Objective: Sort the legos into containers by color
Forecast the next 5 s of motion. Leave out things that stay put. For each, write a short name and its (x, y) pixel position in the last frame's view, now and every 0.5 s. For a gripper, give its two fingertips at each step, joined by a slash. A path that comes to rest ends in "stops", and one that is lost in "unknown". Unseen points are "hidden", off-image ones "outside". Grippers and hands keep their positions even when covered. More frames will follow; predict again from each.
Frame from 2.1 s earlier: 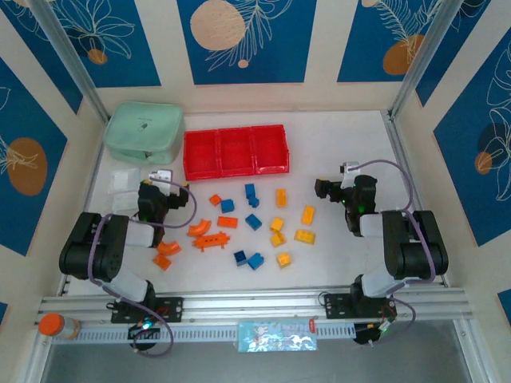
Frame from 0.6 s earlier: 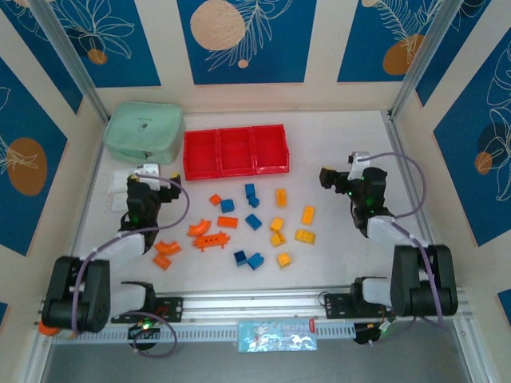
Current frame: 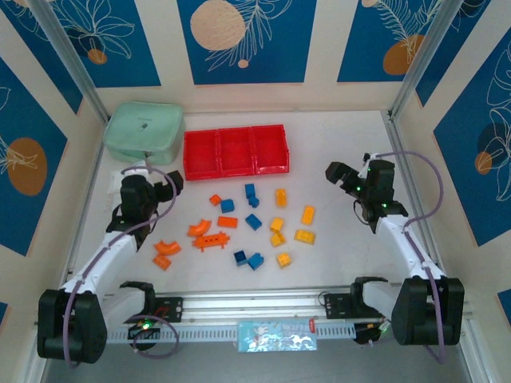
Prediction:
blue square brick: (228, 206) (228, 206) (228, 206) (228, 206) hidden hidden hidden hidden (211, 158) hidden (210, 157)
robot's left gripper: (149, 183)/(174, 174) (187, 190)/(213, 187) (208, 206)/(232, 203) (216, 204)/(237, 201) (221, 206)/(236, 205) (223, 204)/(234, 203) (208, 166)/(219, 165) (195, 156)/(205, 154) (192, 152)/(210, 150) (201, 170)/(223, 166) (235, 192)/(260, 190)
robot's right gripper: (333, 169)/(355, 180) (291, 190)/(316, 193) (267, 212)/(291, 210) (263, 208)/(287, 204) (264, 206)/(288, 203) (264, 205)/(288, 202) (259, 189)/(283, 185) (253, 184)/(277, 181) (253, 181)/(278, 178) (268, 186)/(293, 187) (287, 202)/(311, 207)

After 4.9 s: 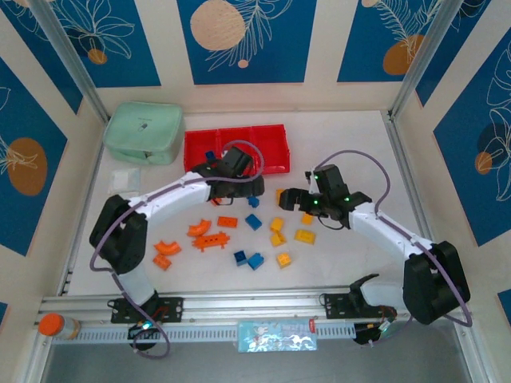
robot's left gripper: (231, 189)/(257, 187) (240, 191)/(262, 189) (245, 190)/(259, 189) (248, 189)/(256, 188) (236, 180)/(244, 179) (200, 158)/(208, 156) (194, 147)/(201, 146) (192, 145)/(205, 144) (206, 169)/(224, 166) (235, 194)/(256, 193) (242, 199)/(260, 200)
robot's right gripper: (284, 201)/(308, 205) (289, 198)/(312, 204) (286, 198)/(308, 202) (281, 200)/(303, 202) (272, 197)/(295, 196) (253, 196)/(276, 194) (250, 189)/(273, 187) (253, 186)/(276, 184) (271, 195)/(294, 196) (279, 209)/(300, 209) (276, 208)/(296, 206)

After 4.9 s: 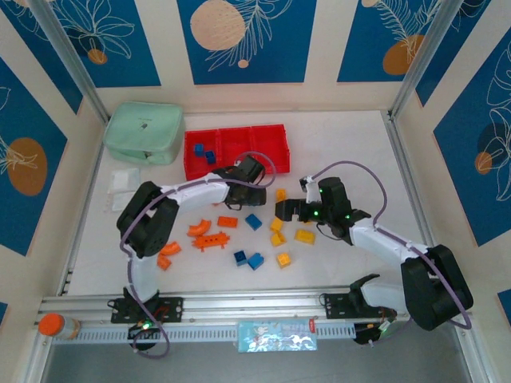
robot's left gripper: (242, 199)/(260, 199) (246, 201)/(256, 202) (245, 197)/(253, 198) (213, 170)/(222, 170) (197, 156)/(205, 156) (192, 157)/(206, 157) (211, 167)/(226, 166) (242, 206)/(258, 211) (246, 217)/(266, 226) (249, 219)/(265, 228) (250, 220)/(261, 225)
robot's right gripper: (276, 208)/(297, 206) (276, 207)/(296, 205) (276, 211)/(296, 208) (261, 208)/(282, 204) (252, 196)/(273, 195) (250, 190)/(271, 189) (266, 190)/(288, 191) (277, 216)/(299, 218) (283, 214)/(304, 217) stops

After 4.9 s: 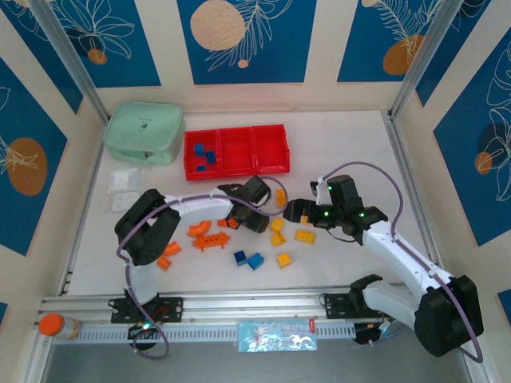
robot's left gripper: (250, 219)/(262, 226) (249, 216)/(259, 222) (219, 180)/(231, 182) (197, 153)/(209, 152) (192, 155)/(207, 153) (192, 149)/(209, 147) (200, 186)/(218, 183) (216, 232)/(237, 229) (225, 257)/(248, 254) (225, 259)/(240, 257) (227, 258)/(236, 257)
robot's right gripper: (285, 212)/(306, 216) (286, 209)/(307, 213) (275, 195)/(295, 197) (269, 191)/(289, 193) (270, 189)/(290, 192) (270, 189)/(291, 191) (265, 205)/(285, 205) (269, 236)/(290, 235) (272, 237)/(294, 237) (273, 234)/(294, 234) (272, 232)/(293, 232)

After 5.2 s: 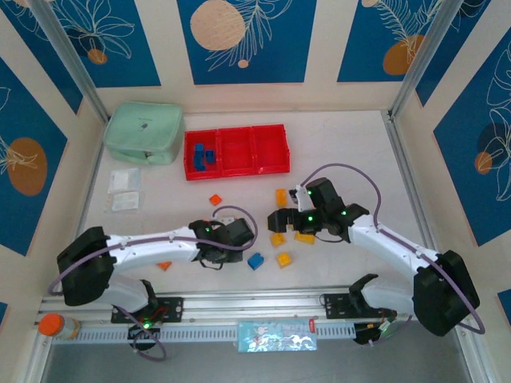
robot's left gripper: (226, 252)/(235, 252) (202, 198)/(211, 196) (197, 167)/(205, 165) (197, 156)/(205, 155) (194, 151)/(206, 151) (213, 177)/(230, 178) (231, 234)/(252, 236) (241, 255)/(264, 260) (247, 260)/(263, 266) (252, 262)/(260, 265) (245, 245)/(254, 248)
robot's right gripper: (269, 225)/(290, 225) (257, 204)/(278, 205) (254, 193)/(276, 194) (255, 188)/(277, 190) (260, 184)/(282, 185) (271, 198)/(294, 200) (281, 229)/(303, 232) (285, 235)/(306, 240) (285, 235)/(307, 240) (285, 235)/(307, 241) (279, 223)/(300, 226)

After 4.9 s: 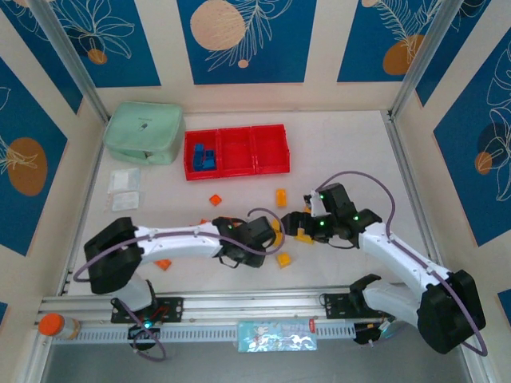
robot's left gripper: (249, 254)/(258, 257) (216, 197)/(225, 197) (199, 160)/(207, 159) (192, 149)/(205, 147) (188, 159)/(204, 156) (201, 200)/(221, 196) (204, 208)/(223, 203) (208, 198)/(224, 194) (211, 200)/(226, 197) (214, 199)/(225, 196) (216, 197)/(225, 196)
robot's right gripper: (282, 229)/(303, 233) (270, 207)/(291, 210) (256, 192)/(277, 194) (253, 185)/(274, 188) (254, 195)/(275, 197) (252, 214)/(271, 210) stops

